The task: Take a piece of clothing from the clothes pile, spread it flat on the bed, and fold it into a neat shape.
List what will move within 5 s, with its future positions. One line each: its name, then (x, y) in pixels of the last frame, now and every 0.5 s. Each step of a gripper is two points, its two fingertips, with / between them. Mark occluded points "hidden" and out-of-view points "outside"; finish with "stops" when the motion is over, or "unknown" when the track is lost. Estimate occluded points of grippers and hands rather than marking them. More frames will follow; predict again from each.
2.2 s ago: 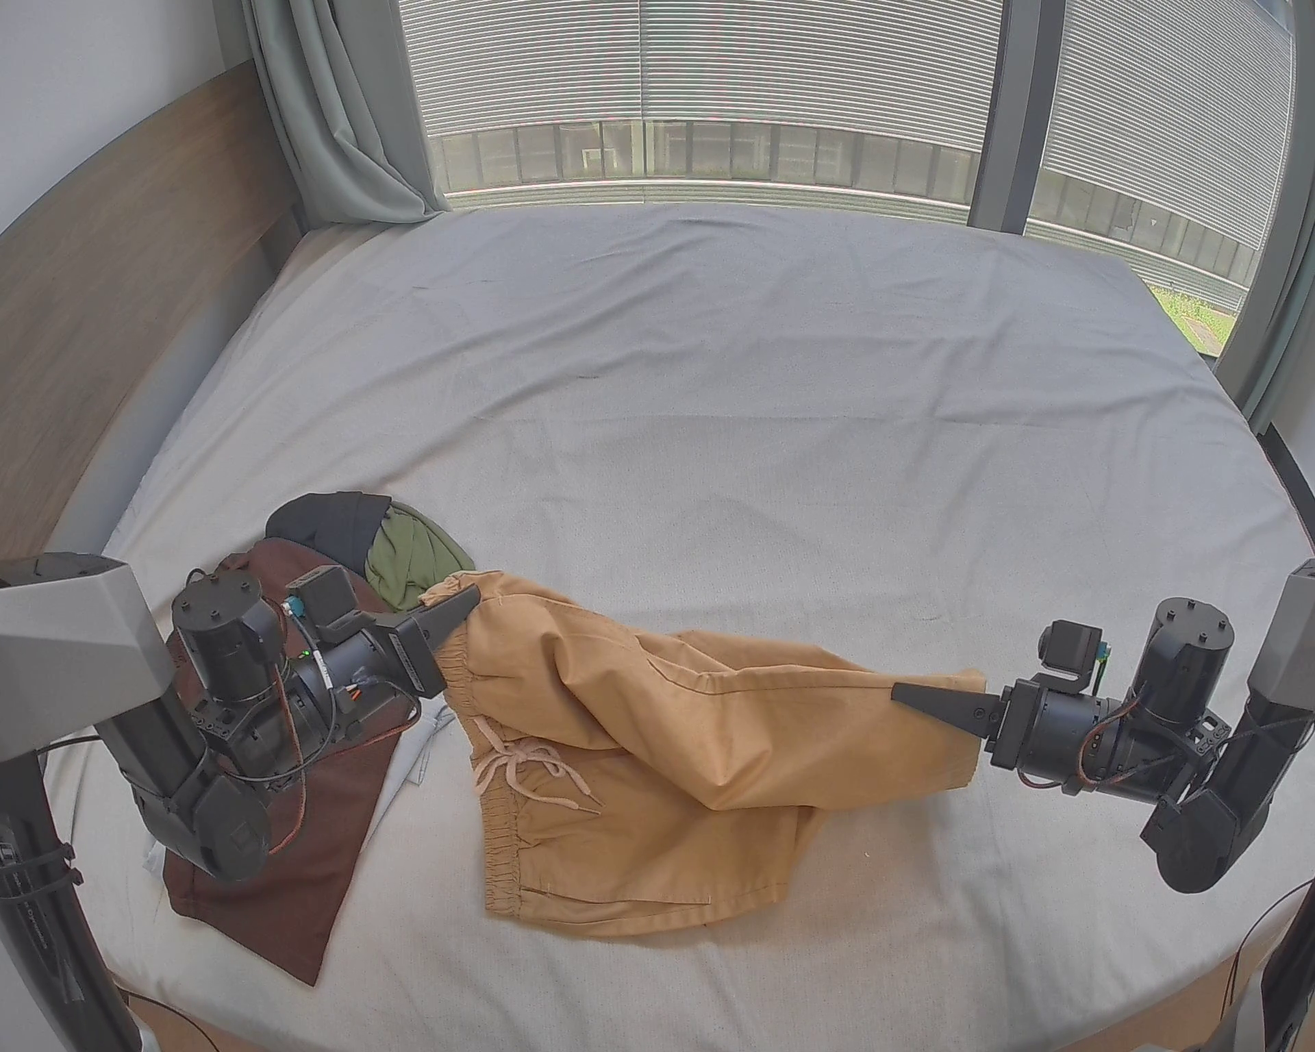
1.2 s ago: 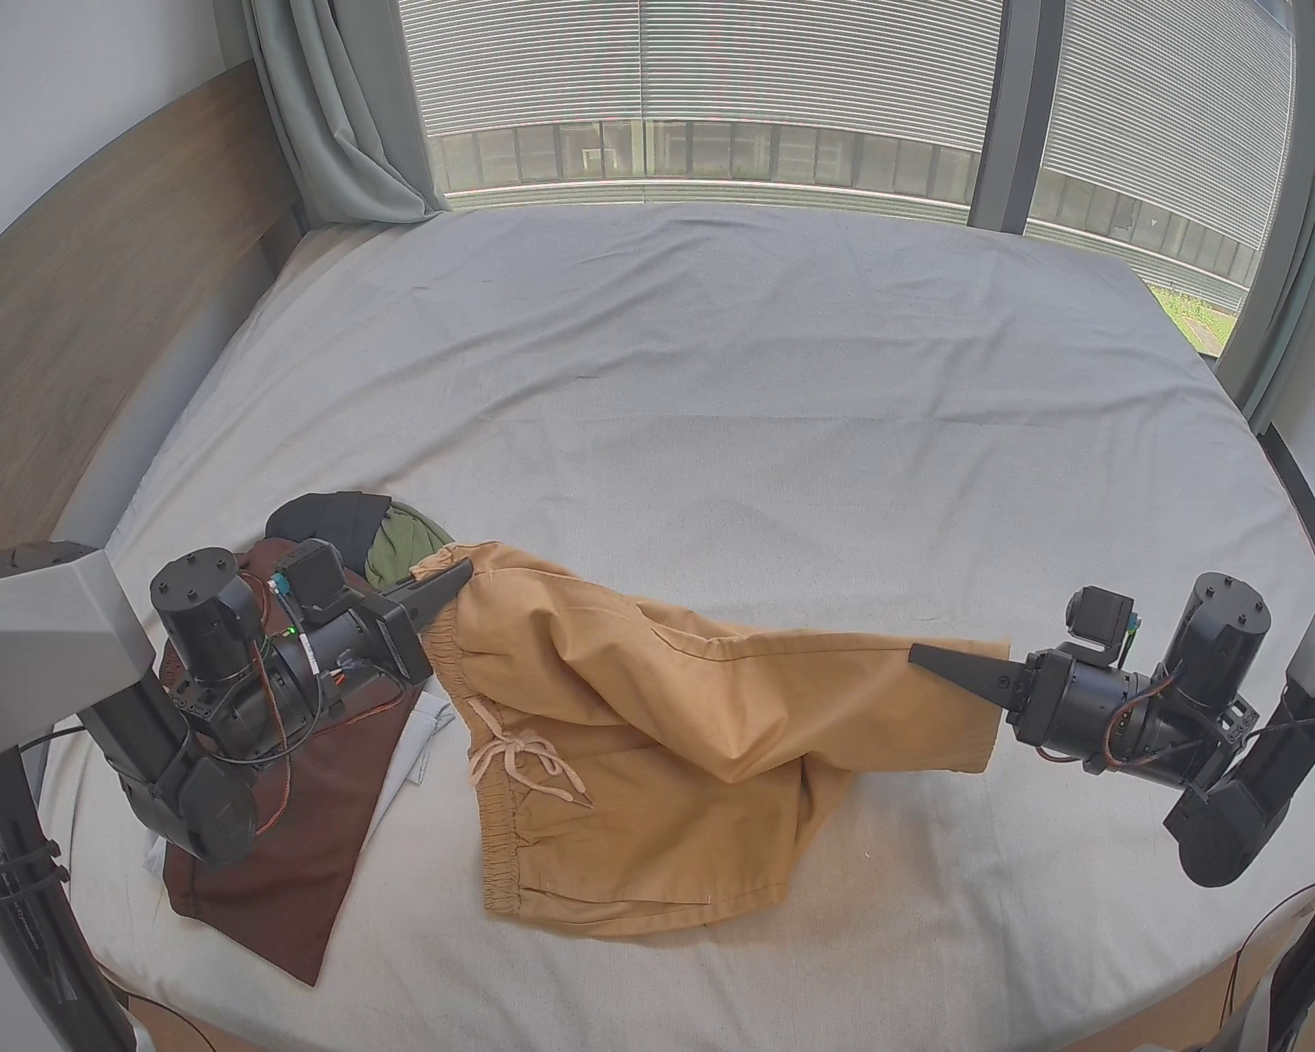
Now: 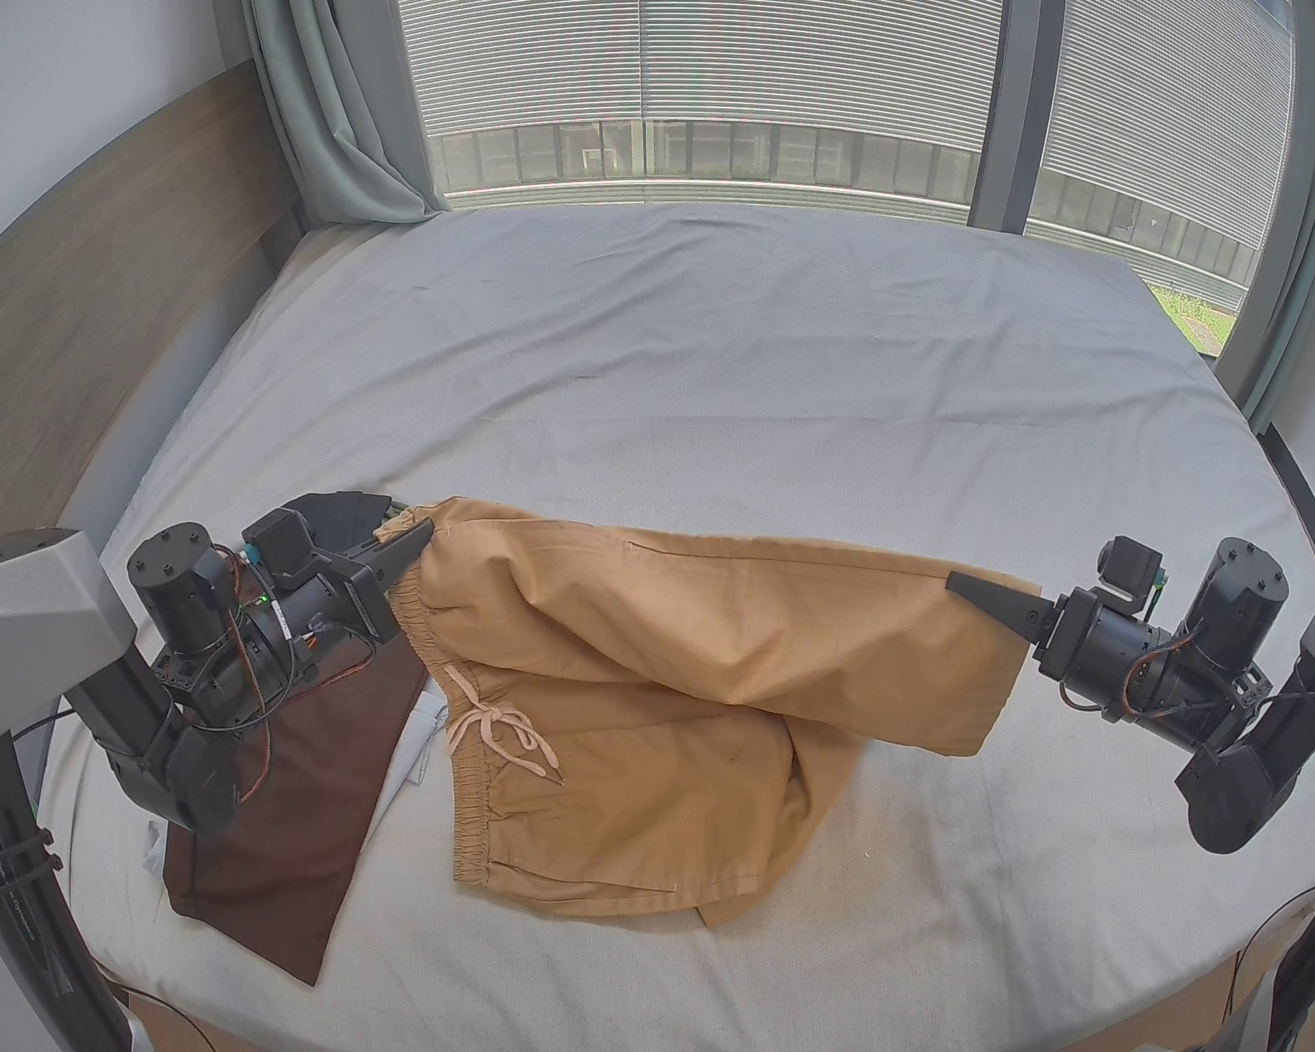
tan drawstring shorts: (674, 697) (678, 691) (683, 685) (686, 680) (686, 680) (686, 680) (683, 676) (679, 670) (676, 664) stops
robot's left gripper: (426, 528)/(430, 529) (422, 525)/(426, 526) (415, 523)/(419, 524) (413, 523)/(417, 523) (413, 524)/(417, 525) (411, 525)/(415, 525) (406, 526)/(410, 527) (403, 510)/(406, 509) (407, 501)/(411, 501) (420, 495)/(423, 494) (425, 485)/(429, 484)
robot's right gripper: (953, 575)/(954, 576) (977, 553)/(978, 554) (999, 532)/(1000, 533) (1007, 526)/(1008, 527) (1012, 523)/(1013, 524) (1011, 525)/(1012, 526) (1003, 499)/(1004, 500) (982, 480)/(983, 481) (957, 470)/(959, 471) (940, 455)/(942, 455) (918, 462)/(919, 462)

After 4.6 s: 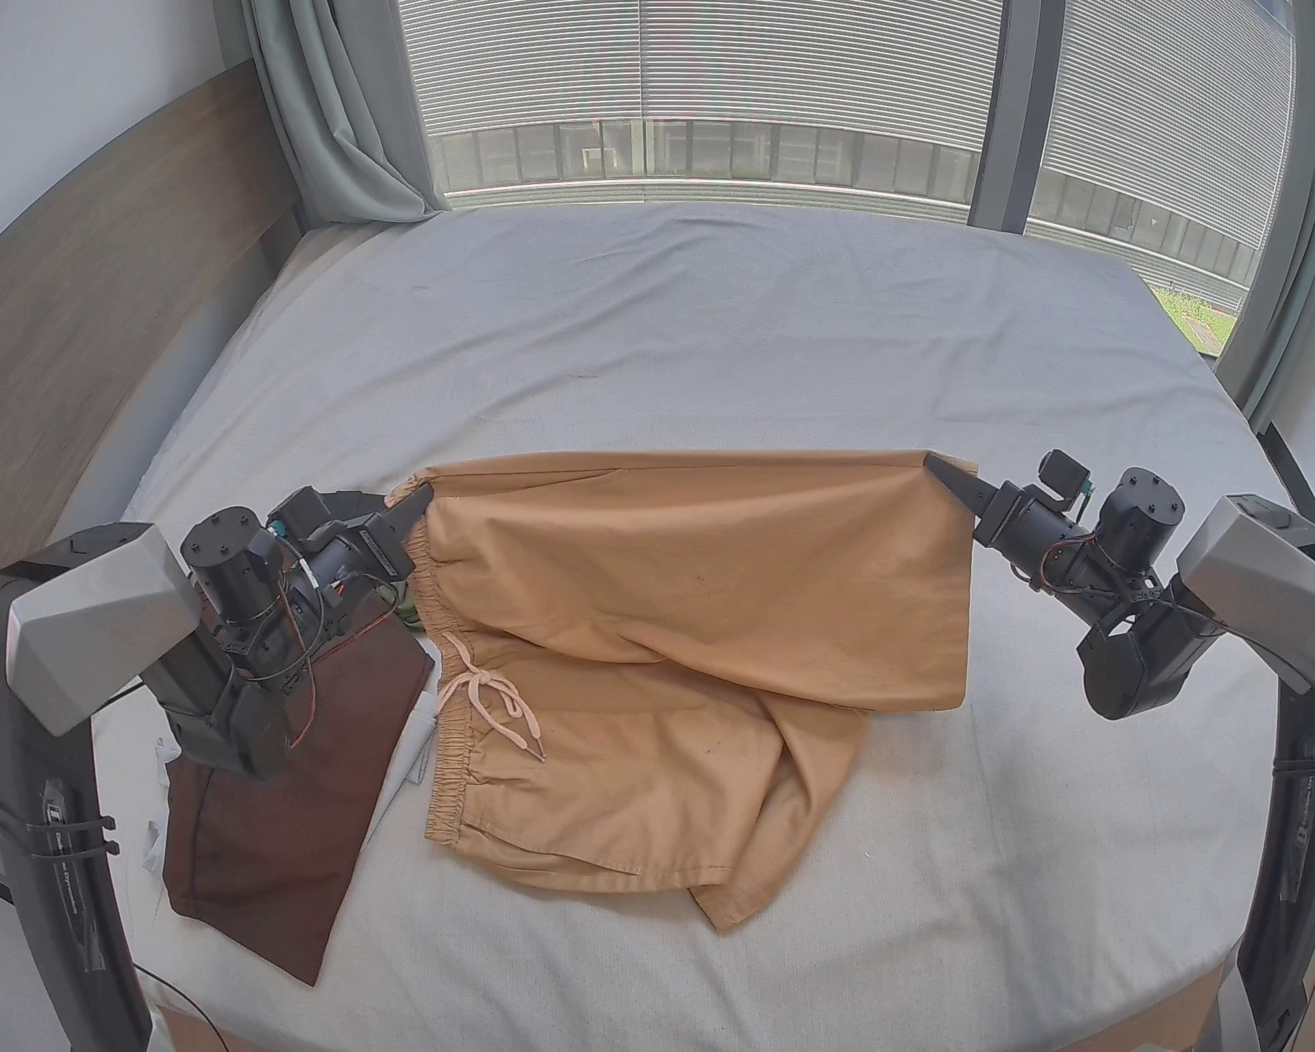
tan drawstring shorts: (676, 657) (668, 662) (666, 662) (666, 662) (664, 683) stops
robot's left gripper: (420, 493)/(423, 492) (428, 489)/(431, 488) (427, 486)/(430, 484) (434, 502)/(438, 499) (423, 526)/(468, 491) (417, 540)/(464, 504) (408, 572)/(461, 550) (407, 610)/(459, 612) (408, 636)/(464, 668) (411, 659)/(468, 696) (414, 676)/(472, 713)
robot's right gripper: (935, 457)/(936, 457) (915, 462)/(916, 462) (901, 461)/(902, 461) (891, 458)/(893, 459) (870, 454)/(909, 472) (868, 472)/(907, 491) (862, 519)/(905, 536) (863, 594)/(908, 604) (880, 612)/(923, 621) (876, 637)/(921, 647) (860, 675)/(908, 685)

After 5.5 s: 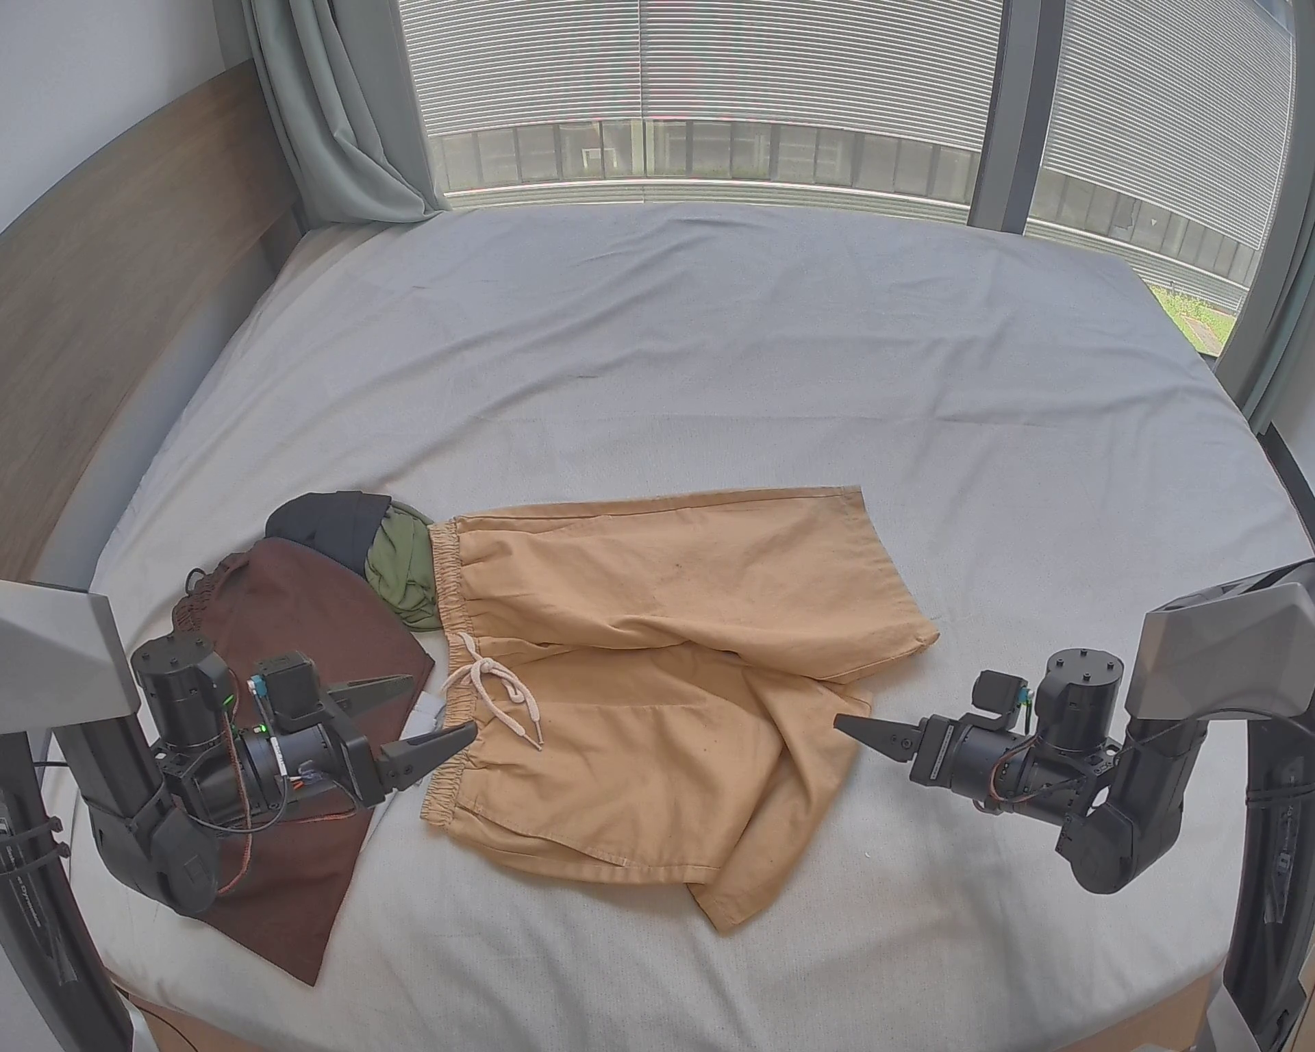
robot's right gripper: (839, 716)/(889, 725) (824, 740)/(876, 751) (832, 756)/(835, 756) (853, 729)/(856, 730) (812, 715)/(814, 715) (759, 706)/(761, 706) (729, 720)/(731, 720) (714, 749)/(772, 737) (765, 784)/(825, 769) (756, 817)/(816, 800) (734, 830)/(795, 808)

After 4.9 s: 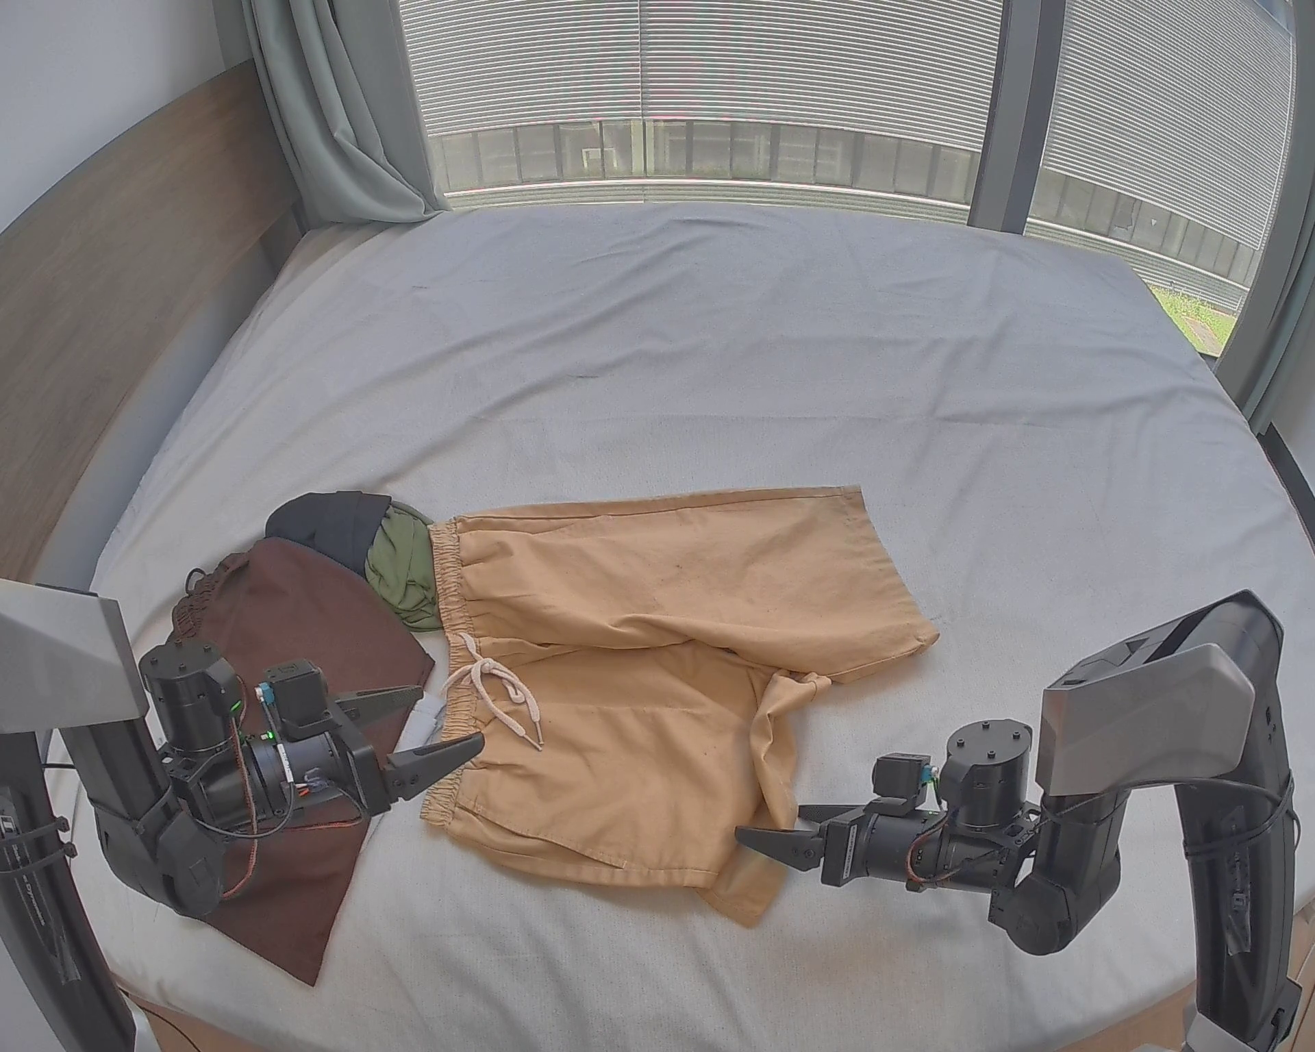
tan drawstring shorts: (657, 682) (657, 682) (657, 682) (657, 682) (657, 682) (662, 682) (674, 686) (679, 689) stops
robot's right gripper: (739, 827)/(800, 807) (727, 838)/(783, 810) (731, 838)/(786, 808) (722, 849)/(777, 821) (751, 815)/(758, 811) (804, 782)/(807, 782) (877, 731)/(880, 731) (912, 736)/(914, 736) (931, 722)/(933, 721) (930, 719)/(937, 718) (901, 760)/(951, 742)

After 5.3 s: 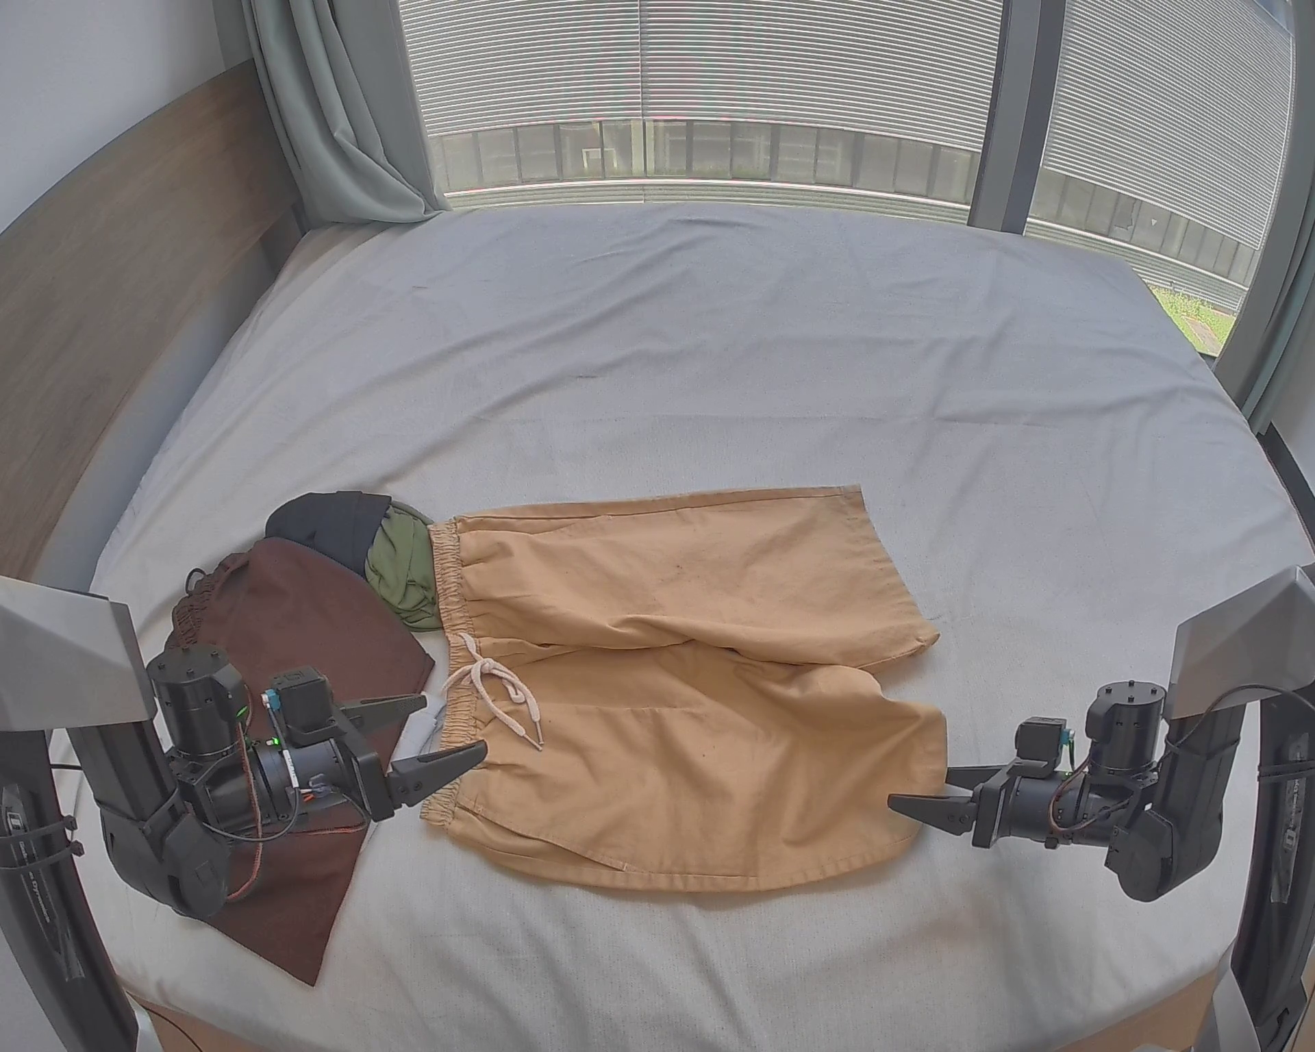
robot's right gripper: (892, 796)/(936, 770) (896, 829)/(935, 799) (907, 830)/(930, 812) (913, 873)/(915, 871) (910, 908)/(912, 907) (884, 891)/(925, 857) (872, 830)/(910, 811) (883, 812)/(909, 787) (899, 768)/(925, 750) (880, 799)/(917, 787) (856, 792)/(890, 788)

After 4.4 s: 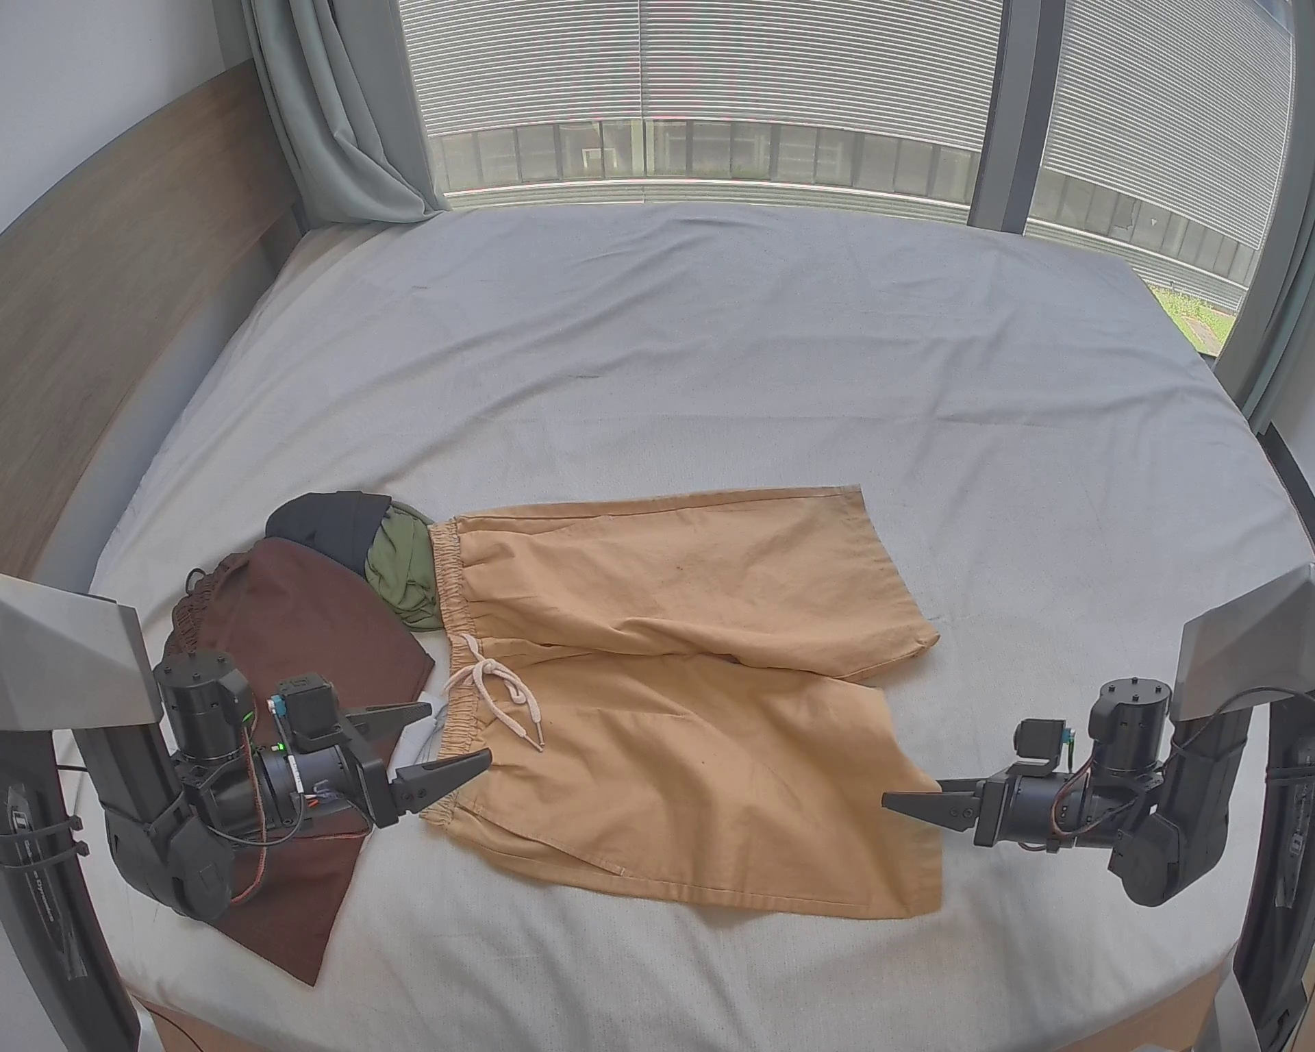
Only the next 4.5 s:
robot's right gripper: (886, 795)/(921, 782) (857, 802)/(892, 795) (889, 713)/(917, 718) (922, 681)/(950, 689) (914, 715)/(945, 728) (892, 698)/(915, 743) (906, 705)/(908, 711) (944, 673)/(945, 675) stops

